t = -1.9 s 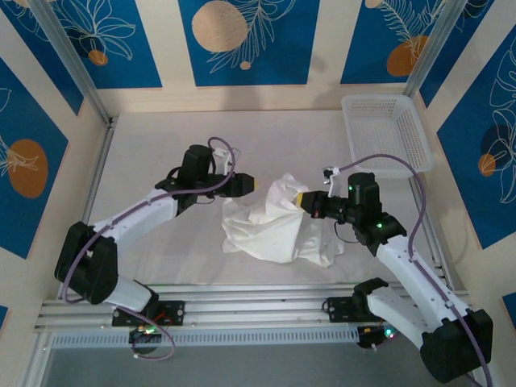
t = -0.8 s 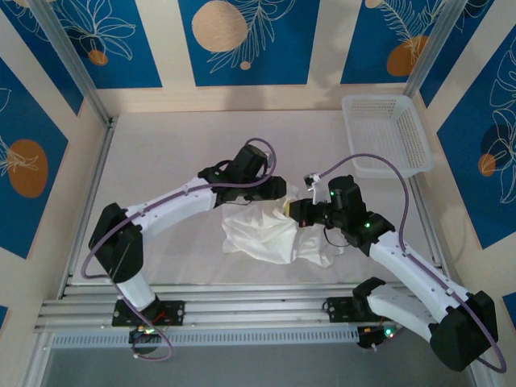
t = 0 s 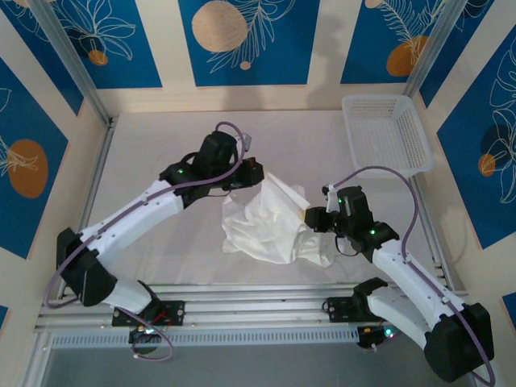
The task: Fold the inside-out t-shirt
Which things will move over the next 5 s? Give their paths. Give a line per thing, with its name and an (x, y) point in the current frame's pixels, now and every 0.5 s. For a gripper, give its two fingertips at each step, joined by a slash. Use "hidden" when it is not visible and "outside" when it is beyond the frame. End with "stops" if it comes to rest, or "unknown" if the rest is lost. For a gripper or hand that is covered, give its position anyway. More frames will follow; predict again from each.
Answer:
robot's left gripper: (264, 175)/(264, 175) (276, 181)/(276, 181) (251, 167)/(251, 167) (244, 175)/(244, 175) (243, 179)/(243, 179) (227, 190)/(233, 189) (197, 192)/(207, 189) (182, 194)/(192, 191) (176, 198)/(187, 195) stops
robot's right gripper: (306, 213)/(311, 213) (293, 206)/(305, 204) (297, 196)/(304, 195) (290, 195)/(294, 196) (291, 202)/(299, 202) (263, 223)/(269, 220) (258, 195)/(264, 193) (218, 204)/(236, 197) (222, 208)/(232, 203) (229, 219)/(240, 212) (225, 212)/(231, 208)

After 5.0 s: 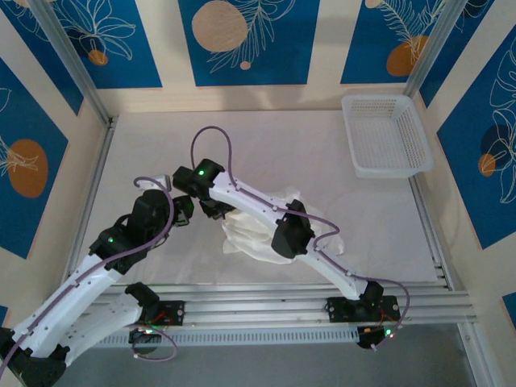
white t-shirt: (281, 229) (281, 228) (284, 219) (286, 218) (289, 215) (289, 216) (271, 185) (254, 153) (269, 182) (272, 188) (272, 189)
robot's left gripper: (176, 201)/(187, 199) (176, 201)/(187, 199) (220, 206)/(230, 207) (242, 237)/(247, 239) (235, 193)/(244, 195) (229, 228)/(248, 229) (233, 167)/(233, 167) (206, 105)/(206, 105) (212, 143)/(226, 143) (220, 226)/(230, 224) (225, 239)/(225, 239)
robot's right gripper: (225, 212)/(232, 208) (237, 202)/(238, 202) (300, 143)/(301, 143) (304, 144)/(304, 144) (320, 140)/(321, 140) (312, 141)/(312, 141) (329, 126)/(329, 126) (366, 104)/(366, 104) (353, 155)/(354, 155) (348, 169)/(349, 170) (346, 172)/(347, 172)

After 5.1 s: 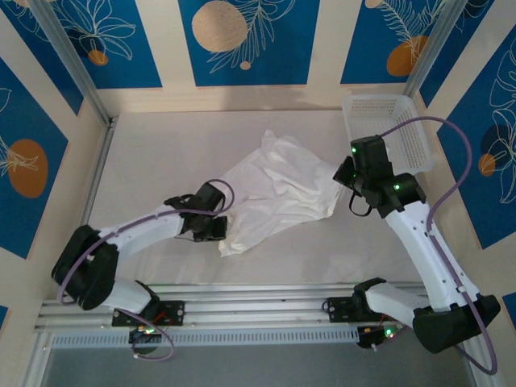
white t-shirt: (272, 189) (276, 176) (274, 231) stops
robot's left gripper: (222, 235)/(222, 235) (165, 163)/(165, 163) (153, 222)/(166, 218) (185, 217)/(198, 216) (201, 214)/(218, 218) (201, 216)/(205, 217) (205, 191)/(205, 191) (205, 189)/(211, 188) (189, 205)/(196, 203) (191, 222)/(199, 217) (193, 224)/(197, 221)
robot's right gripper: (349, 170)/(350, 170) (387, 119)/(388, 120) (380, 184)/(381, 184) (352, 218)/(352, 218) (345, 217)/(345, 218) (345, 215)/(345, 216) (348, 202)/(348, 202) stops

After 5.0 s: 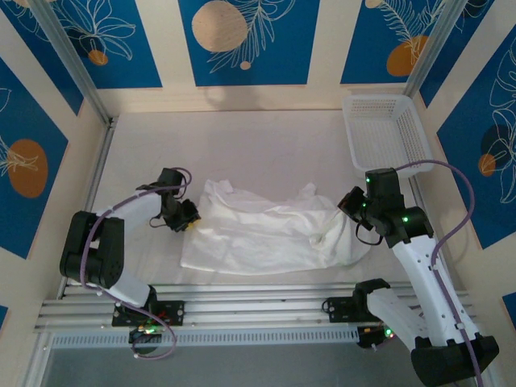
white t-shirt: (272, 234) (270, 219) (262, 155) (272, 149) (276, 158) (265, 120) (254, 94) (252, 152) (260, 171) (262, 179) (261, 179)
robot's left gripper: (193, 224)/(196, 221) (193, 214)/(193, 214) (103, 113)/(103, 113) (62, 105)/(62, 105) (66, 69)/(66, 69) (112, 33)/(112, 33) (150, 98)/(150, 98) (170, 176)/(170, 176) (162, 217)/(162, 217) (155, 201)/(161, 197) (185, 187)/(185, 187)
robot's right gripper: (345, 202)/(346, 202) (345, 200)/(346, 200) (407, 75)/(407, 75) (469, 29)/(470, 29) outside outside (350, 38)/(351, 38) (335, 162)/(336, 162) (345, 227)/(346, 228) (347, 193)/(349, 195) (323, 216)/(323, 216)

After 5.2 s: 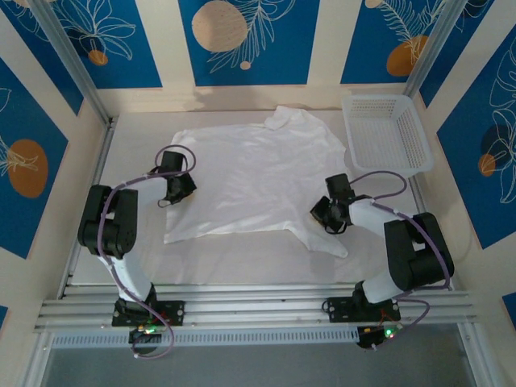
white t-shirt: (261, 179) (248, 188) (245, 190) (244, 190) (243, 190) (238, 188) (238, 188) (239, 189) (240, 189) (241, 189) (246, 188)
robot's left gripper: (187, 190)/(187, 190) (171, 197)/(171, 197) (159, 192)/(163, 188) (176, 189)/(181, 186) (176, 195)/(182, 192) (176, 196)/(183, 193) (176, 197)/(183, 193) (213, 205)/(220, 204) (294, 248)/(304, 262) (307, 264)/(309, 269) (293, 250)/(293, 250)
robot's right gripper: (318, 216)/(318, 217) (300, 246)/(300, 246) (311, 221)/(314, 224) (340, 203)/(345, 209) (324, 210)/(328, 214) (288, 218)/(292, 221) (301, 208)/(307, 212) (323, 203)/(330, 209) (324, 202)/(324, 202) (329, 198)/(330, 198) (343, 183)/(343, 184)

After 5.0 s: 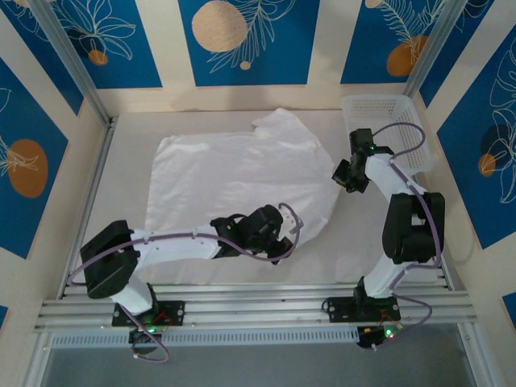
white t-shirt: (246, 188) (248, 191) (248, 191) (248, 191) (248, 191) (248, 191) (249, 192) (251, 193) (251, 193) (251, 193) (253, 200)
robot's left gripper: (293, 249)/(293, 249) (303, 263)/(308, 270) (251, 209)/(260, 212) (215, 209)/(225, 209) (202, 215)/(212, 213) (173, 222)/(184, 217) (151, 234)/(160, 226) (148, 255)/(156, 246) (146, 249)/(153, 240) (148, 248)/(148, 248) (138, 248)/(138, 248)
robot's right gripper: (343, 184)/(343, 184) (343, 191)/(352, 196) (333, 237)/(340, 244) (329, 228)/(335, 234) (329, 229)/(335, 234) (329, 230)/(335, 236) (339, 226)/(339, 226) (342, 226)/(342, 226) (340, 226)/(340, 226) (340, 225)/(340, 226) (348, 235)/(348, 236)

